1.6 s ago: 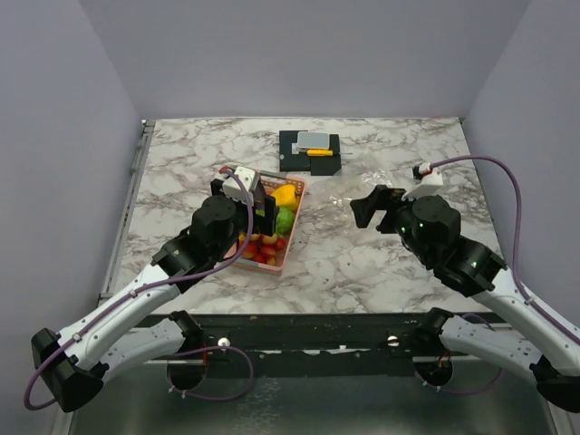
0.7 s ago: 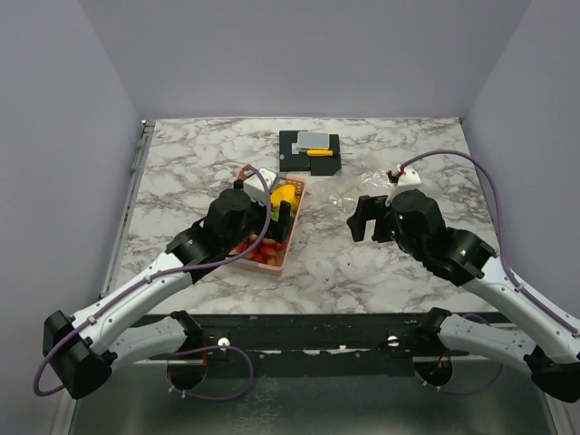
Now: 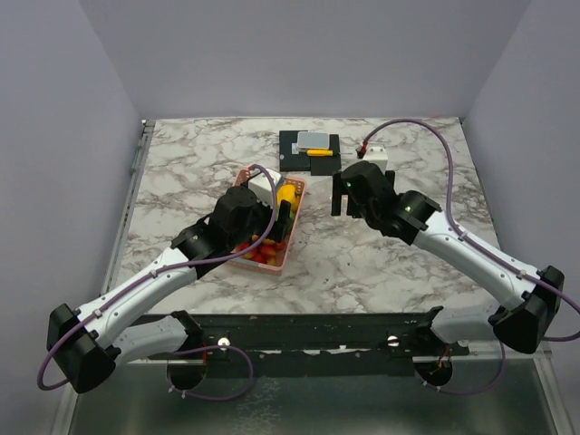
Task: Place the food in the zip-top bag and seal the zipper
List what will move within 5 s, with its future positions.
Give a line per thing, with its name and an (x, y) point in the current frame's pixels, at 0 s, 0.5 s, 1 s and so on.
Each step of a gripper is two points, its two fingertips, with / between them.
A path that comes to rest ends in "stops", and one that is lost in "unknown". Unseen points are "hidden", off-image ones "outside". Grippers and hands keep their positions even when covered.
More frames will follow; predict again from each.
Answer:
clear zip-top bag: (358, 193) (358, 193) (358, 193) (358, 193) (356, 193) (356, 198) (355, 199) (351, 197) (345, 194) (348, 198) (350, 205)
robot's left gripper: (269, 207)/(291, 219) (269, 207)/(292, 219) (269, 208)/(292, 220) (269, 209)/(292, 221) (269, 209)/(292, 222) (269, 209)/(292, 222) (266, 208)/(291, 221) (265, 207)/(290, 220) (265, 206)/(291, 220) (268, 200)/(294, 208) (283, 206)/(294, 209)
robot's right gripper: (336, 200)/(369, 200) (339, 198)/(372, 197) (336, 200)/(366, 197) (336, 204)/(365, 200) (344, 207)/(357, 205) (354, 210)/(354, 210) (359, 200)/(359, 200) (354, 198)/(354, 198) (348, 203)/(348, 203) (351, 202)/(351, 202) (356, 217)/(356, 217)

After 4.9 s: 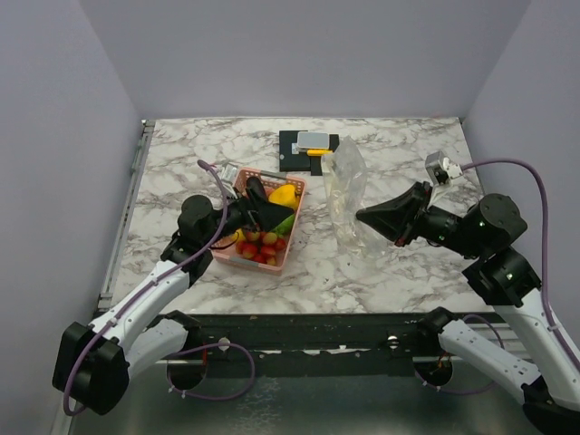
clear zip-top bag: (352, 203) (341, 212) (331, 221) (322, 223) (313, 223) (304, 223) (307, 225) (309, 225) (308, 227) (319, 213) (314, 208)
robot's left gripper: (279, 206)/(293, 209) (288, 205)/(287, 212) (285, 209)/(276, 220) (286, 214)/(274, 225) (291, 216)/(276, 225) (296, 223)/(279, 230) (288, 232)/(272, 242) (281, 238)/(281, 238) (276, 243)/(276, 243) (286, 226)/(286, 226) (285, 223)/(285, 223)
robot's right gripper: (356, 213)/(356, 213) (351, 225)/(351, 225) (348, 227)/(348, 227) (354, 225)/(354, 225) (342, 222)/(342, 222) (318, 223)/(318, 223) (325, 223)/(325, 223) (338, 234)/(338, 234) (355, 239)/(356, 227) (378, 231)/(390, 221) (395, 226)/(415, 224)

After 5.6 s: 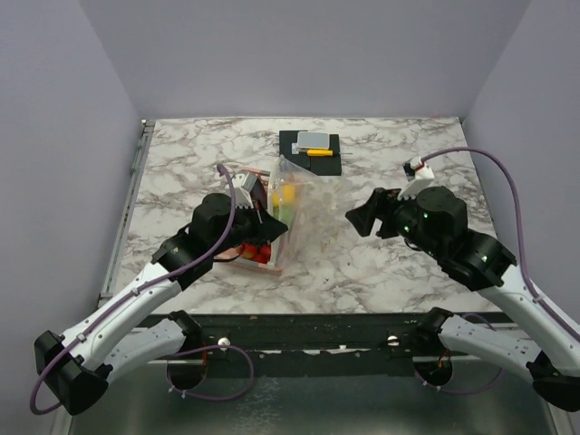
clear zip-top bag: (306, 209) (304, 219) (308, 224) (307, 230) (309, 231) (314, 236) (319, 242) stops
robot's left gripper: (286, 226)/(286, 226) (294, 232)/(294, 232) (301, 236)/(301, 236) (305, 241)/(305, 241) (305, 241)/(305, 241) (292, 236)/(312, 241) (288, 234)/(311, 240) (303, 242)/(325, 249) (309, 250)/(328, 255) (318, 252)/(321, 253) (314, 246)/(314, 246)
robot's right gripper: (347, 212)/(371, 210) (315, 194)/(339, 191) (294, 196)/(320, 192) (295, 197)/(314, 194) (310, 202)/(310, 202) (322, 205)/(322, 205) (328, 214)/(328, 214) (327, 214)/(327, 214) (328, 212)/(328, 212) (331, 212)/(331, 212) (336, 218)/(336, 218)

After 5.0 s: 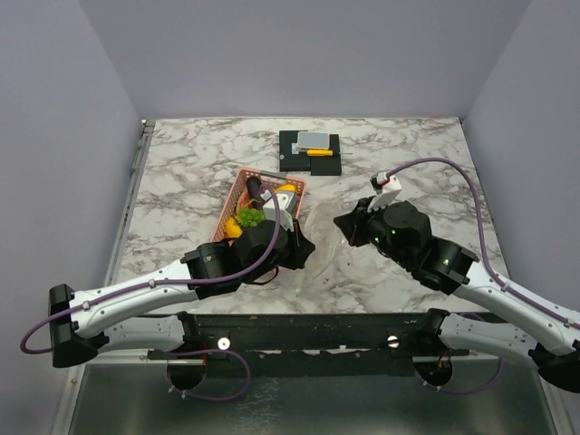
clear zip-top bag: (322, 245) (324, 248) (319, 236) (313, 232) (311, 230) (310, 230) (307, 230) (309, 231) (316, 231) (322, 230) (326, 226)
robot's left gripper: (314, 246)/(314, 246) (300, 237)/(300, 237) (303, 241)/(303, 241) (302, 237)/(302, 237) (301, 235)/(301, 235) (301, 234)/(301, 234) (298, 233)/(298, 233) (291, 232)/(305, 233) (305, 228)/(308, 228) (306, 219)/(306, 219) (291, 212)/(291, 212)
robot's right gripper: (336, 218)/(336, 218) (352, 234)/(352, 234) (353, 234)/(367, 232) (335, 229)/(354, 227) (317, 228)/(339, 224) (307, 226)/(329, 222) (326, 222)/(326, 222) (325, 225)/(325, 225) (328, 228)/(328, 228) (345, 229)/(345, 229) (363, 240)/(363, 240)

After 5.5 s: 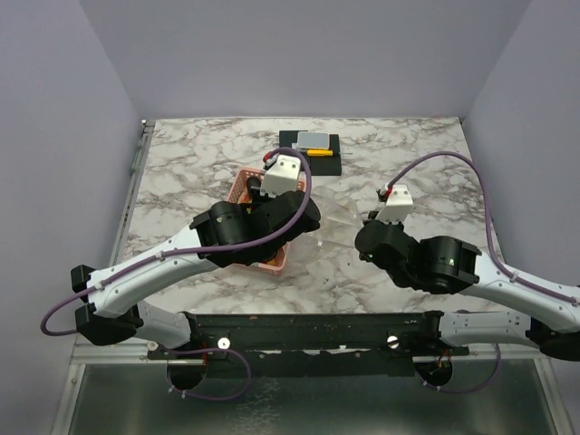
clear zip-top bag: (330, 222) (308, 205) (268, 185) (232, 176) (205, 181) (183, 187) (180, 193) (190, 195) stops
pink basket of toy food: (262, 221) (262, 221) (262, 221) (262, 221) (262, 221) (262, 221) (262, 221) (262, 221) (267, 222) (279, 223) (291, 225)
robot's left gripper: (275, 210)/(275, 210) (260, 194)/(260, 194) (233, 179)/(233, 179) (213, 175)/(213, 175) (204, 179)/(204, 179) (185, 187)/(185, 187) (180, 195)/(180, 195) (189, 194)/(189, 194) stops
robot's right gripper: (362, 233)/(362, 233) (341, 215)/(341, 215) (295, 193)/(296, 193) (265, 180)/(283, 176) (297, 190)/(318, 187) (294, 207)/(313, 206) (289, 217)/(306, 217) (290, 223)/(303, 224) (292, 227)/(300, 228) (298, 224)/(298, 224) (320, 223)/(320, 223)

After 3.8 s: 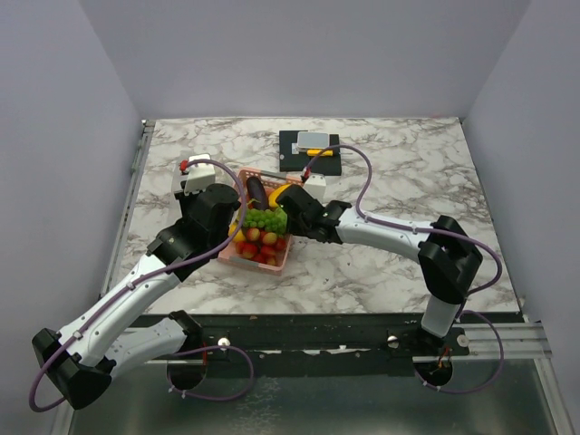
clear zip-top bag: (192, 195) (192, 195) (192, 195) (192, 195) (193, 195) (196, 195) (197, 195) (200, 195) (204, 195) (209, 195) (214, 194)
pink basket of toy food: (262, 221) (274, 223) (286, 224) (301, 226) (324, 229) (327, 229) (327, 229) (327, 229) (327, 229) (328, 227) (343, 228)
robot's right gripper: (290, 225)/(300, 227) (294, 226)/(296, 226) (310, 223)/(310, 223) (339, 224)/(339, 224) (362, 226)/(362, 226) (356, 212)/(372, 211) (315, 210)/(331, 208) (289, 230)/(305, 226) (281, 235)/(294, 233) (289, 233)/(290, 233) (305, 232)/(305, 232)

